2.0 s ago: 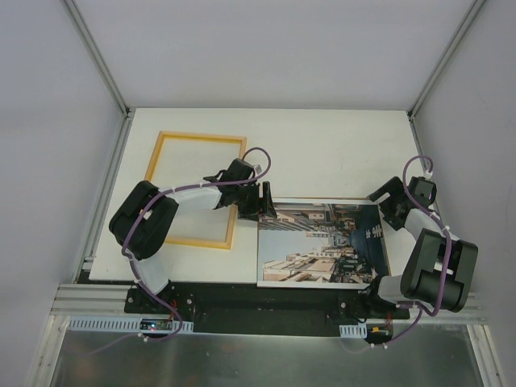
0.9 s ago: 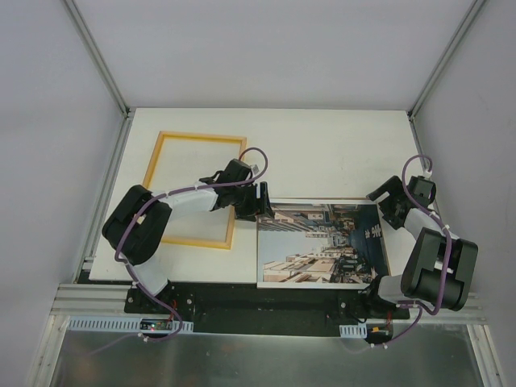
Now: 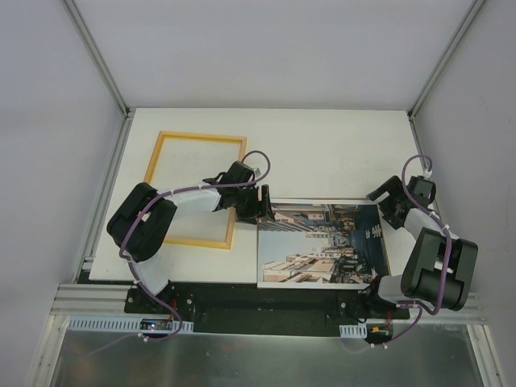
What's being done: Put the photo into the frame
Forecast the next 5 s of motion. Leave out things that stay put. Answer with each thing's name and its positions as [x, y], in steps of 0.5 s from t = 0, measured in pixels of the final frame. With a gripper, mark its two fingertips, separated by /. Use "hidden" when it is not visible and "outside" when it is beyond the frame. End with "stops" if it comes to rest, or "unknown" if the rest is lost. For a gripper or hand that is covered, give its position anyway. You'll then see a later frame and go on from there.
city street photo: [321, 243] [321, 243] [322, 243] [322, 243] [322, 243] [322, 243] [324, 244] [324, 244] [325, 244] [321, 241] [307, 222]
robot's left gripper: [258, 222]/[275, 219] [259, 221]/[275, 219] [259, 221]/[275, 218] [258, 219]/[275, 216] [259, 220]/[276, 218] [261, 220]/[278, 217] [264, 220]/[278, 218] [272, 213]/[284, 210] [276, 214]/[281, 213] [278, 212]/[278, 212] [264, 174]/[264, 174]
robot's right gripper: [368, 196]/[383, 215] [368, 196]/[383, 215] [368, 195]/[383, 215] [368, 195]/[383, 215] [367, 195]/[382, 214] [367, 195]/[382, 214] [367, 195]/[382, 214] [367, 194]/[382, 214] [366, 194]/[382, 213] [363, 199]/[380, 217] [336, 179]/[364, 185]

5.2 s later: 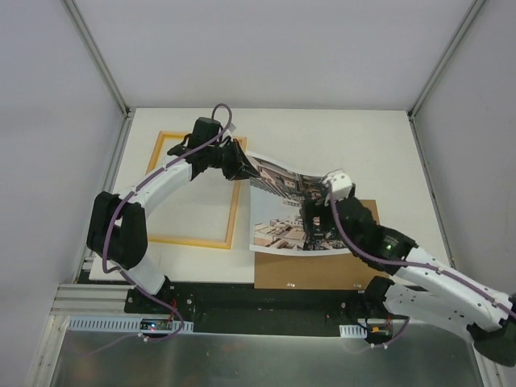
city street photo: [300, 210] [290, 202] [289, 202] [288, 201] [287, 199] [288, 194] [292, 188] [292, 181] [288, 166] [301, 153] [314, 140]
robot's left gripper: [260, 174]/[260, 174] [250, 166]/[251, 166] [249, 163]/[250, 163] [249, 163]/[249, 162] [248, 162]/[249, 160] [248, 159]/[250, 156] [249, 158]/[249, 158] [246, 162]/[251, 154] [227, 149]/[240, 134] [218, 180]/[228, 175] [227, 196]/[237, 193]
robot's right gripper: [301, 210]/[329, 199] [273, 250]/[295, 228] [268, 250]/[289, 231] [271, 231]/[296, 219] [261, 222]/[291, 214] [259, 216]/[291, 210] [282, 211]/[293, 205] [292, 207]/[292, 207] [309, 174]/[309, 174] [311, 142]/[311, 142] [337, 126]/[337, 126]

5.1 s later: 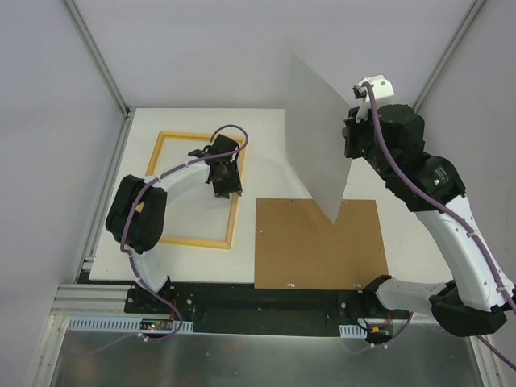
city street photo: [318, 137] [339, 140] [340, 144] [339, 146] [341, 147] [341, 147] [347, 143] [338, 141] [298, 143] [269, 156] [264, 190]
light wooden picture frame: [196, 189] [196, 189] [196, 189] [200, 189] [206, 189] [227, 191] [240, 194] stops
robot's left gripper: [231, 196]/[240, 194] [236, 195]/[243, 194] [231, 196]/[239, 196] [238, 198]/[241, 198] [251, 196]/[254, 196] [273, 198]/[276, 197] [286, 200]/[295, 198] [253, 188]/[268, 184] [205, 187]/[220, 180] [193, 186]/[208, 178] [192, 190]/[208, 183]
robot's right gripper: [346, 130]/[346, 130] [360, 135]/[360, 135] [359, 140]/[359, 140] [360, 139]/[360, 139] [360, 139]/[360, 139] [361, 140]/[361, 140] [370, 139]/[370, 139] [352, 136]/[352, 136] [314, 135]/[314, 135] [313, 141]/[313, 141] [301, 151]/[301, 151]

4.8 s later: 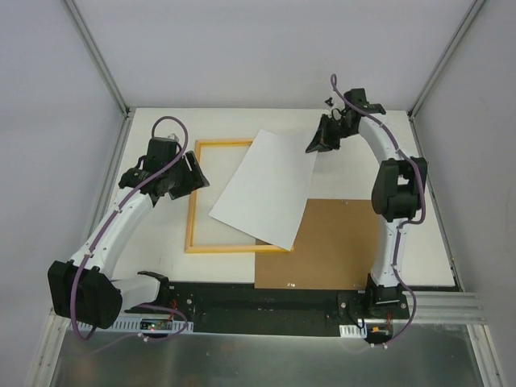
city street photo: [267, 188] [258, 194] [252, 198] [251, 199] [251, 199] [251, 199] [251, 195] [251, 192] [245, 193] [240, 193] [236, 193]
robot's right gripper: [307, 152]/[307, 152] [296, 159]/[296, 159] [283, 172]/[298, 173] [297, 166]/[313, 173] [294, 177]/[306, 185] [293, 184]/[296, 186] [294, 168]/[294, 168] [287, 171]/[287, 171] [285, 169]/[285, 169] [279, 169]/[279, 169] [275, 171]/[275, 171]

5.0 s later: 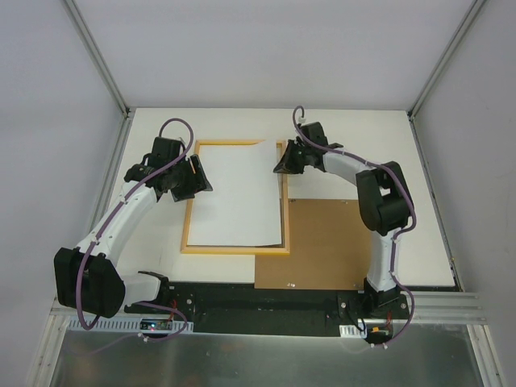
city street photo: [236, 193] [236, 194] [237, 194] [237, 194] [223, 195] [209, 196] [197, 197] [193, 199] stops
light wooden picture frame: [238, 196] [238, 196] [238, 196] [238, 196] [224, 196] [209, 197] [197, 198] [193, 200] stops
robot's left gripper: [195, 194]/[211, 188] [195, 194]/[211, 188] [197, 194]/[212, 188] [197, 194]/[213, 188] [197, 194]/[213, 188] [195, 192]/[211, 185] [193, 188]/[209, 181] [210, 195]/[228, 189] [263, 245]/[281, 249] [287, 283]/[300, 290] [295, 289]/[307, 295]
robot's right gripper: [275, 171]/[275, 171] [276, 170]/[283, 173] [287, 180]/[295, 181] [284, 196]/[291, 196] [285, 195]/[286, 195] [259, 191]/[259, 191] [240, 196]/[243, 196] [264, 178]/[287, 181] [327, 197]/[351, 205] [334, 198]/[358, 206] [339, 195]/[363, 204]

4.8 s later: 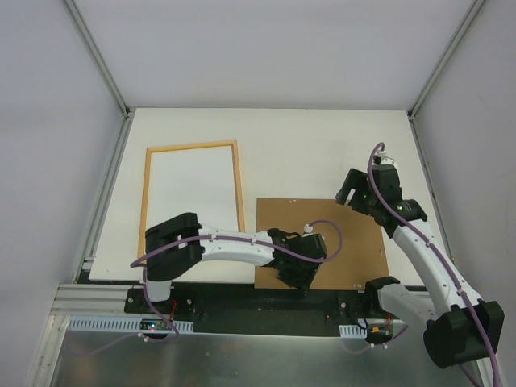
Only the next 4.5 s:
robot's left gripper: [294, 286]/[307, 293] [294, 289]/[306, 295] [289, 260]/[301, 263] [288, 248]/[300, 252] [284, 288]/[296, 296] [283, 286]/[295, 293] [283, 268]/[295, 273] [271, 243]/[281, 246] [258, 232]/[267, 234] [257, 227]/[265, 229]

